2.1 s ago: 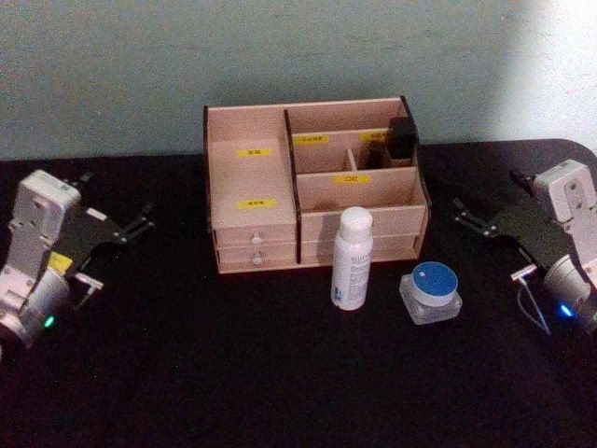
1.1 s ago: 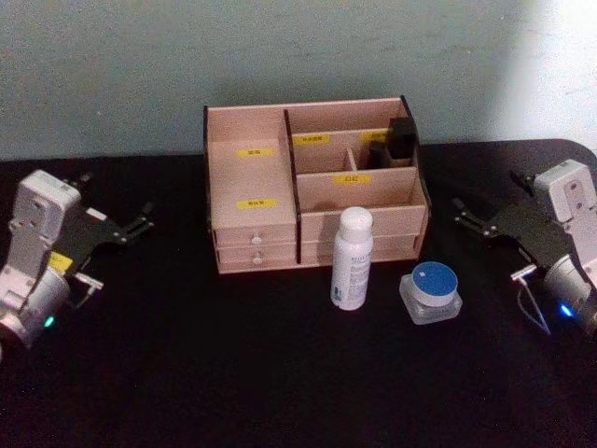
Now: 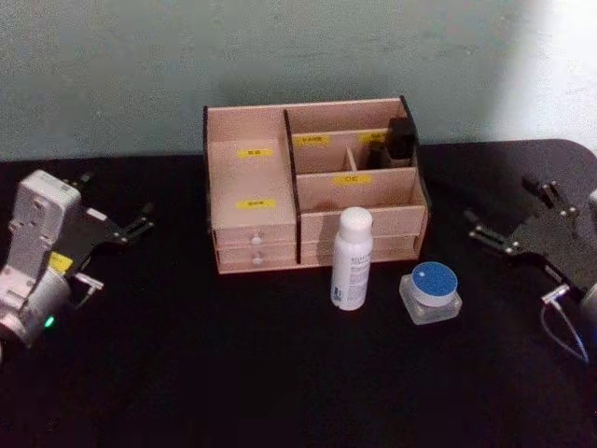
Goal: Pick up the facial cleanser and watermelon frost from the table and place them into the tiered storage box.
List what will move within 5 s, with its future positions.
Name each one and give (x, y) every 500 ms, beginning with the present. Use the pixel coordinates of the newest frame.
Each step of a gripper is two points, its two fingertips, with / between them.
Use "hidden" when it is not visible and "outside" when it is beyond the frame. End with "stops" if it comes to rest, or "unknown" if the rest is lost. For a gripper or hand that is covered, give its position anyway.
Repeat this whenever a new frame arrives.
robot's right gripper: (471, 212)/(526, 177) (417, 245)/(465, 204) (379, 265)/(421, 222) (361, 277)/(399, 235) (348, 279)/(385, 238) (340, 273)/(377, 233) (334, 270)/(371, 231) (331, 270)/(367, 232) (330, 271)/(366, 234) (330, 271)/(366, 234) (336, 263)/(359, 240)

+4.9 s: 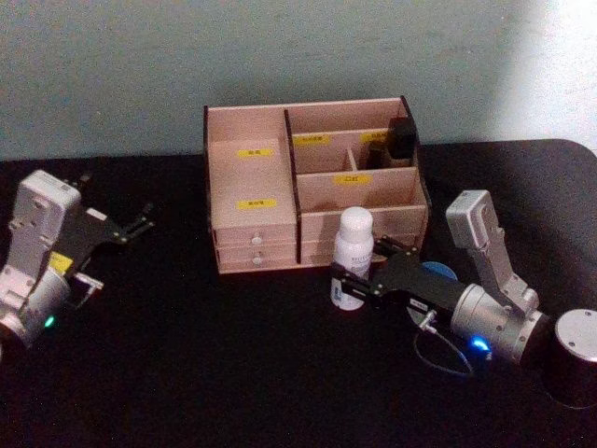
white facial cleanser bottle: (352, 259) (353, 259) (356, 247) (360, 236) (364, 199) (362, 156) (352, 127) (341, 112) (331, 113) (327, 118) (328, 124)
robot's right gripper: (334, 265)/(361, 238) (337, 262)/(358, 240) (337, 262)/(358, 240) (342, 252)/(363, 228) (349, 198)/(373, 176) (349, 150)/(375, 130) (335, 127)/(361, 109) (326, 113)/(352, 96) (315, 116)/(341, 98) (312, 118)/(337, 102) (313, 126)/(337, 110)

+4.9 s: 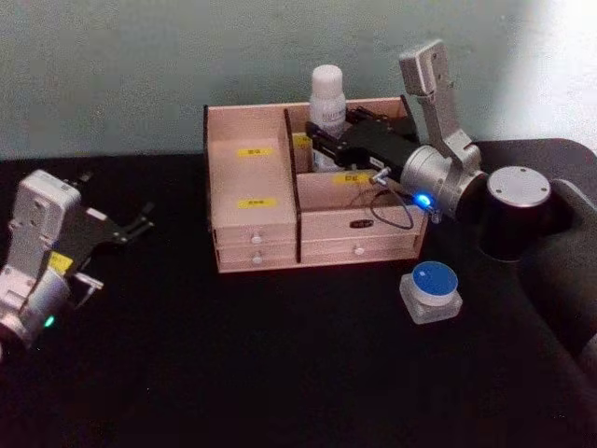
white facial cleanser bottle: (327, 122) (328, 130) (329, 131) (331, 147) stops
robot's right gripper: (312, 124)/(337, 109) (314, 131)/(338, 116) (314, 132)/(339, 117) (310, 136)/(345, 115) (307, 139)/(348, 113) (313, 120)/(357, 93) (350, 114)/(396, 86) (405, 178)/(450, 146) (426, 247)/(469, 213) (425, 273)/(465, 239) (423, 294)/(462, 260)

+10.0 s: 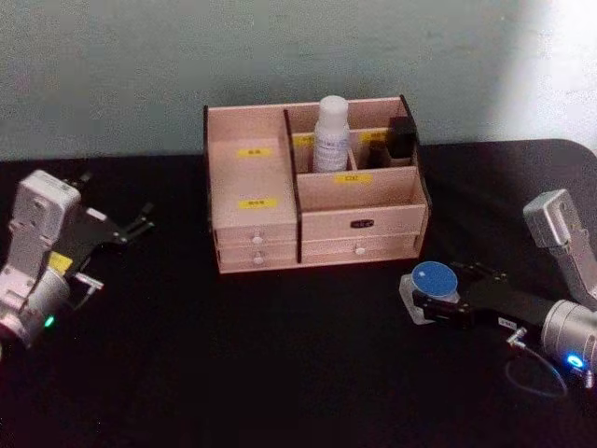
clear jar with blue lid: (431, 293) (431, 292) (431, 292) (430, 286) (420, 273) (386, 254) (345, 231) (314, 208) (287, 190) (266, 180) (252, 176)
robot's right gripper: (418, 294)/(453, 265) (421, 290)/(449, 268) (421, 290)/(449, 268) (420, 286)/(448, 264) (413, 273)/(441, 249) (377, 254)/(403, 228) (338, 229)/(362, 202) (306, 205)/(330, 178) (280, 187)/(304, 160) (254, 179)/(279, 153) (241, 174)/(265, 149)

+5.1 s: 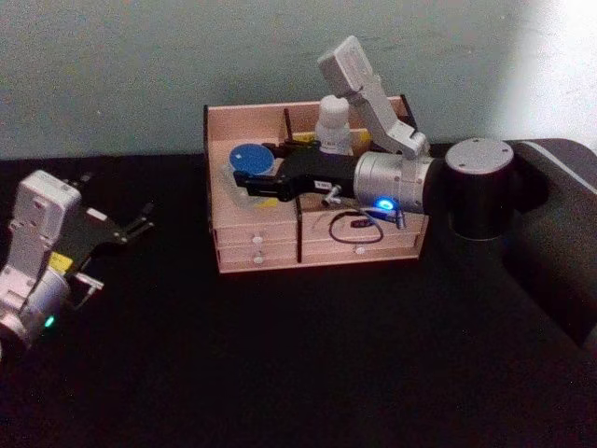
robot's right gripper: (239, 173)/(263, 148) (238, 167)/(262, 143) (241, 165)/(265, 141) (243, 167)/(267, 143) (244, 166)/(269, 144) (243, 168)/(270, 143) (240, 171)/(274, 140) (241, 156)/(278, 123) (269, 164)/(303, 126) (358, 227)/(388, 187) (484, 190)/(543, 169)

